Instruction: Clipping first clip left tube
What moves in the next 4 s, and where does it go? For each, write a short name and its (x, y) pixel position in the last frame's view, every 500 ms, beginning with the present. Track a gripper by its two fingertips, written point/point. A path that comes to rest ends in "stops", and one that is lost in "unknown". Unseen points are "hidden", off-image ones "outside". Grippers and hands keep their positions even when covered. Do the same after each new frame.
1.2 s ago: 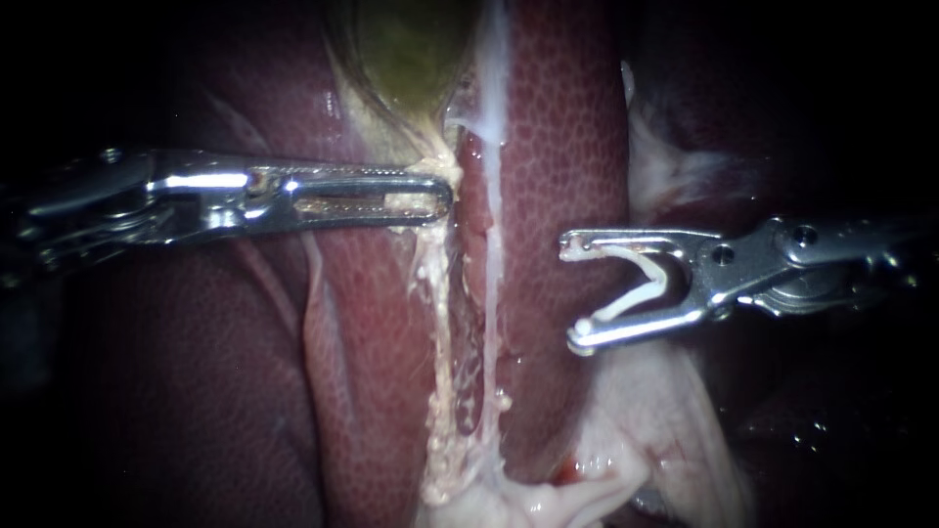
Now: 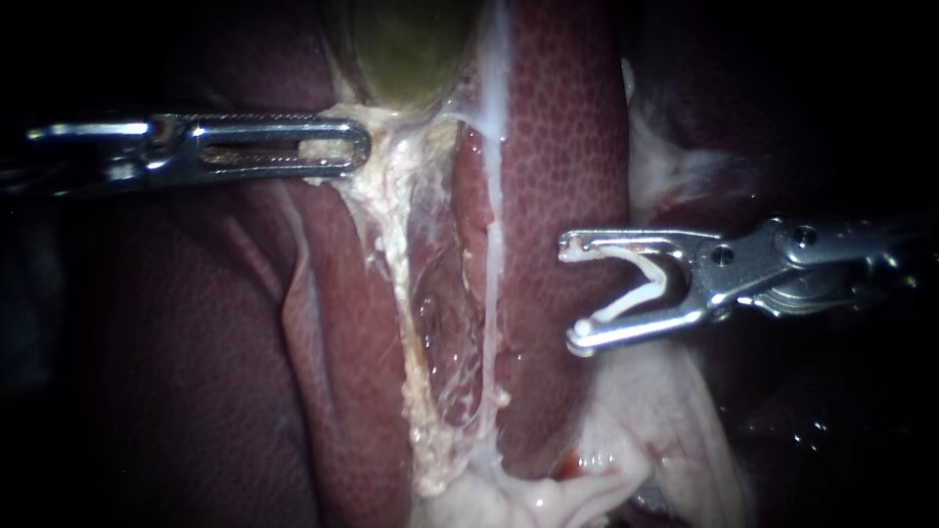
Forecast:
white surgical clip: (622, 283) (584, 304) (491, 330) (446, 341) (428, 362) (413, 399) (401, 414) (396, 411) (393, 406)
cream-colored tissue tube: (406, 311) (405, 311) (403, 311) (400, 311) (395, 312) (390, 313) stops
right gripper: (560, 245)/(569, 343) (524, 265)/(531, 362) (440, 295)/(442, 381) (404, 307)/(399, 390) (388, 327)/(383, 413) (364, 368)/(371, 451) (348, 386)/(359, 465) (342, 383)/(353, 461) (339, 380)/(351, 456)

